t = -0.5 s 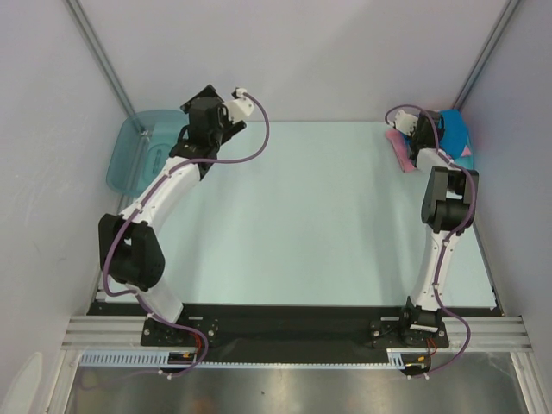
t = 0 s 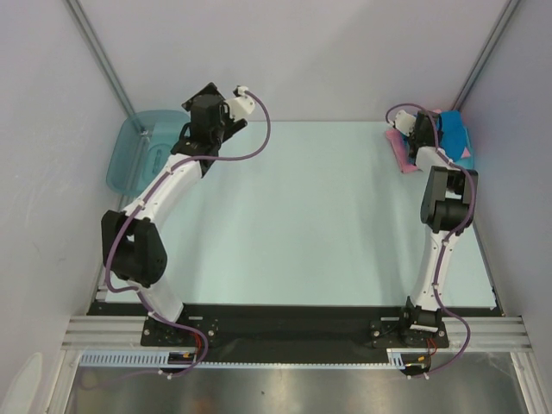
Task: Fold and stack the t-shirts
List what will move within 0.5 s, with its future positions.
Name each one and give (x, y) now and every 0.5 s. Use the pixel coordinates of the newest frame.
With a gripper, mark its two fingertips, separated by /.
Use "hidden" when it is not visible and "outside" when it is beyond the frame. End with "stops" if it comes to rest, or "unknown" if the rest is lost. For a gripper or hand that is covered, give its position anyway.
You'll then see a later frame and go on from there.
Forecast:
robot's left gripper: (197, 98)/(219, 121) (212, 121)/(236, 141)
robot's right gripper: (436, 136)/(436, 136) (357, 138)/(379, 122)

